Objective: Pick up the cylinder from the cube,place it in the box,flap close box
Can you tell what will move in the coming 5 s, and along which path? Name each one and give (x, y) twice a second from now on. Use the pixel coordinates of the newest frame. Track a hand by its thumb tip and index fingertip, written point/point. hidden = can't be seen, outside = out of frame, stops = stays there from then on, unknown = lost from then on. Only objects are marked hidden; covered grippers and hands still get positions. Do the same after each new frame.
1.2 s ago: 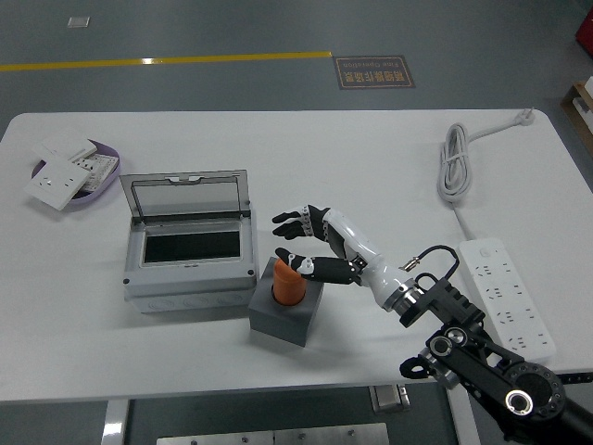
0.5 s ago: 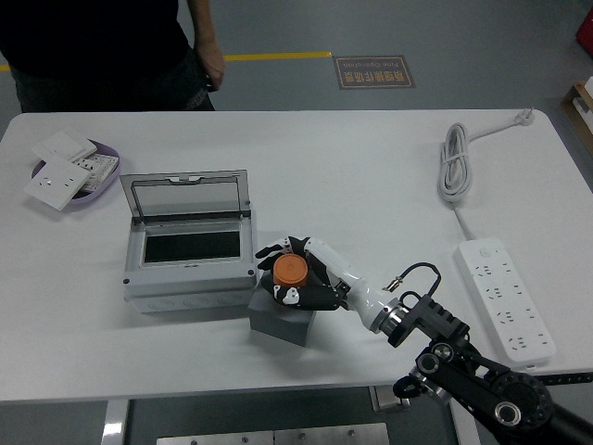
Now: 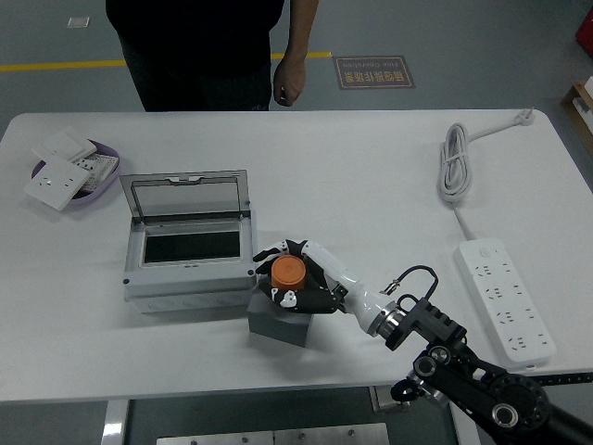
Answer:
orange cylinder: (288, 283) (289, 280) (278, 273) (227, 254) (219, 245) (234, 240) (229, 237) (221, 240) (217, 243) (192, 265) hidden
gray cube with round recess: (283, 303) (283, 304) (284, 306) (284, 306) (288, 306) (295, 306) stops
black and white robot hand: (259, 284)/(254, 260) (266, 276)/(255, 263) (253, 271)/(245, 263) (197, 262)/(189, 256) (193, 258)/(183, 240) (211, 252)/(199, 236) (201, 250)/(190, 235) (190, 252)/(177, 235) (189, 255)/(174, 233) (166, 263)/(155, 216) (122, 197)/(118, 146)
human hand on the left: outside outside (160, 46)/(140, 65) (163, 180)/(129, 221) (165, 178)/(132, 221) (170, 175)/(137, 222) stops
human hand on the right: (277, 99)/(285, 105) (286, 95)/(293, 99) (267, 137)/(275, 150) (225, 178)/(256, 219) (227, 178)/(259, 216) (233, 177)/(265, 213) (235, 177)/(263, 214) (235, 177)/(262, 215) (235, 177)/(262, 215) (235, 177)/(262, 217) (235, 177)/(263, 222)

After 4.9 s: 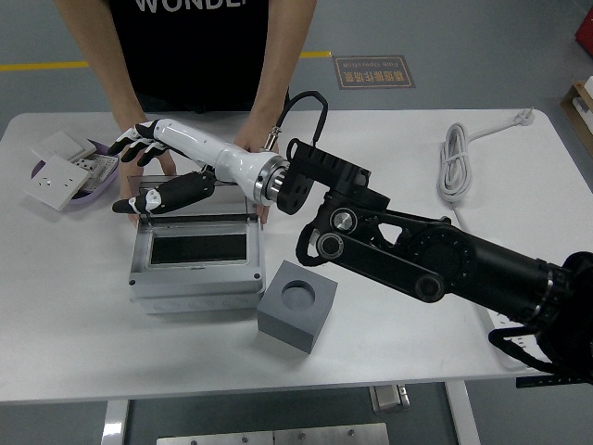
tinted transparent box lid: (195, 197) (194, 202) (193, 207) (196, 243) stops
black and white robot hand: (114, 208)/(108, 153) (147, 201)/(144, 156) (176, 224)/(171, 184) (186, 258)/(180, 221) (204, 246)/(198, 223) (266, 171)/(258, 160) (335, 154)/(328, 141) (388, 156)/(379, 136) (408, 144)/(400, 125) (408, 138)/(403, 119) (407, 134)/(403, 116)
human hand on the left: (172, 175)/(136, 223) (172, 177)/(136, 223) (172, 181)/(135, 222) (152, 171)/(125, 213) (82, 90)/(69, 125) outside outside outside outside outside outside
human hand on the right: (235, 177)/(263, 222) (236, 177)/(263, 222) (236, 177)/(263, 222) (226, 176)/(256, 201) (203, 127)/(219, 143) outside outside outside outside outside outside

